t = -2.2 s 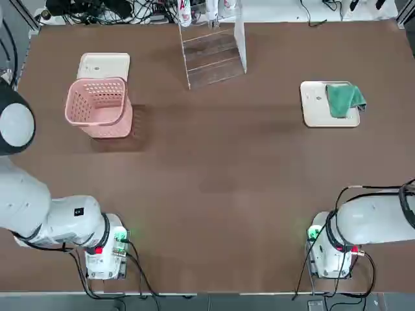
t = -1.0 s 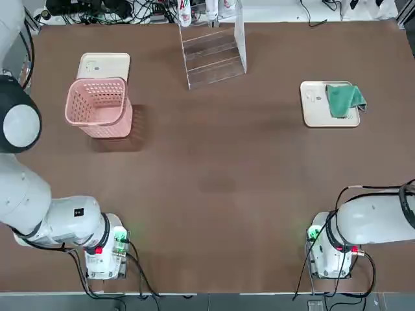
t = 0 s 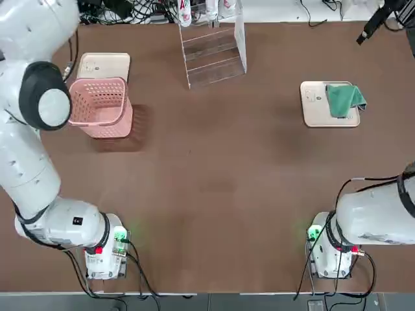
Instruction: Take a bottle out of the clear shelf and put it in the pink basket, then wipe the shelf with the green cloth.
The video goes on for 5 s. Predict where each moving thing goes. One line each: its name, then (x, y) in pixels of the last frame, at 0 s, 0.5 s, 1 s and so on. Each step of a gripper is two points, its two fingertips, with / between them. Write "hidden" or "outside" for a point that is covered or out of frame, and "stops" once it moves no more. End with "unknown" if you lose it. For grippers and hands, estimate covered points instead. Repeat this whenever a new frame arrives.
white bottle with pink cap: (184, 9) (184, 9) (184, 9) (185, 9) (185, 9) (185, 9) (185, 8) (177, 3) (156, 4) (117, 18) (90, 44)
right gripper: (359, 43)/(366, 38) (360, 75)/(361, 70) (363, 75)/(363, 69) (360, 80)/(361, 75) (357, 79)/(358, 72) (354, 82)/(355, 75) (351, 85)/(352, 78) (352, 87)/(352, 79) (351, 88)/(351, 80) (350, 89)/(349, 82) (348, 91)/(348, 84)

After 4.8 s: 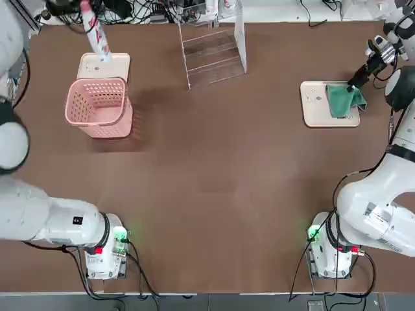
white bottle with pink cap: (96, 31) (81, 64) (87, 83) (97, 96) (100, 102) stops
green cloth: (344, 100) (344, 100) (344, 100) (344, 100) (343, 98) (344, 77) (318, 63) (298, 50) (289, 38) (286, 32) (280, 30)
left gripper: (80, 12)/(93, 8) (65, 51)/(74, 44) (74, 74)/(83, 68) (86, 88)/(95, 83) (88, 93)/(97, 89) (85, 90)/(96, 82) (80, 63)/(89, 52) outside outside outside outside
right gripper: (349, 91)/(348, 84) (348, 91)/(348, 86) (348, 93)/(348, 90) (349, 93)/(348, 91) (350, 89)/(349, 87) (349, 65)/(347, 63) (320, 49)/(318, 47) (298, 36)/(296, 34) (289, 27)/(287, 25) (285, 20)/(283, 19) (277, 16)/(275, 15)

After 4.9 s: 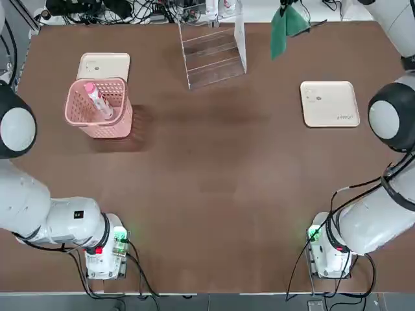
green cloth: (286, 28) (256, 38) (232, 54) (220, 62) (219, 42) (219, 40) (220, 30) (222, 22) (221, 25) (221, 27) (219, 32)
right gripper: (283, 15)/(281, 14) (252, 23)/(250, 21) (229, 41)/(227, 40) (217, 49)/(215, 48) (216, 29)/(214, 28) (217, 28)/(215, 27) (220, 17)/(218, 16) (222, 11)/(220, 9) (220, 14)/(218, 13) (219, 16)/(217, 15) (216, 22)/(214, 21)

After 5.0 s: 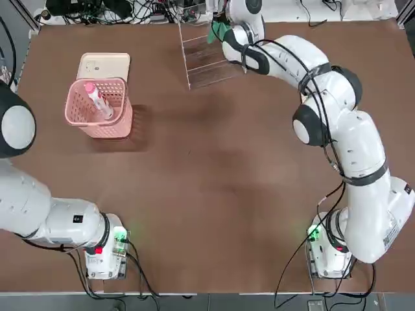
green cloth: (219, 32) (215, 38) (209, 45) (209, 45) (203, 47) (198, 46) (204, 42) (208, 41) (212, 41) (208, 44) (201, 47)
right gripper: (216, 22)/(214, 21) (209, 28)/(207, 27) (202, 34)/(200, 32) (204, 32)/(202, 31) (197, 36)/(195, 35) (198, 34)/(196, 32) (210, 32)/(208, 31) (215, 31)/(213, 30) (219, 32)/(218, 30) (213, 34)/(211, 32) (204, 36)/(202, 35)

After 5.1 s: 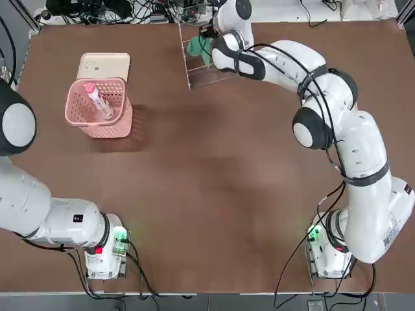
green cloth: (199, 48) (201, 46) (204, 44) (208, 49) (213, 56) (214, 63) (211, 69) (212, 74) (216, 69) (217, 61) (217, 55)
right gripper: (202, 36)/(200, 35) (204, 34)/(202, 33) (206, 32)/(204, 30) (208, 37)/(206, 35) (211, 44)/(209, 43) (211, 50)/(209, 49) (208, 56)/(206, 55) (209, 60)/(207, 59) (214, 55)/(212, 53) (217, 47)/(215, 46) (219, 42)/(217, 41)

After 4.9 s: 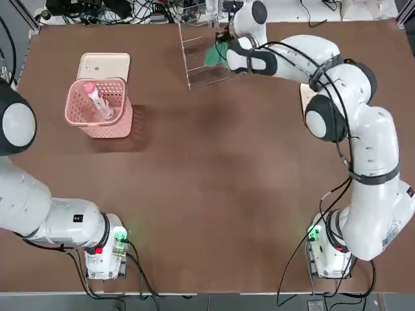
green cloth: (217, 55) (215, 57) (213, 59) (217, 57) (220, 56) (221, 59) (217, 62) (207, 65) (211, 63) stops
right gripper: (219, 41)/(217, 40) (217, 45)/(215, 44) (214, 49)/(212, 47) (217, 47)/(215, 46) (221, 47)/(219, 46) (222, 48)/(220, 47) (217, 50)/(215, 48) (208, 52)/(206, 51) (214, 51)/(212, 50) (218, 51)/(216, 49) (218, 51)/(216, 50)

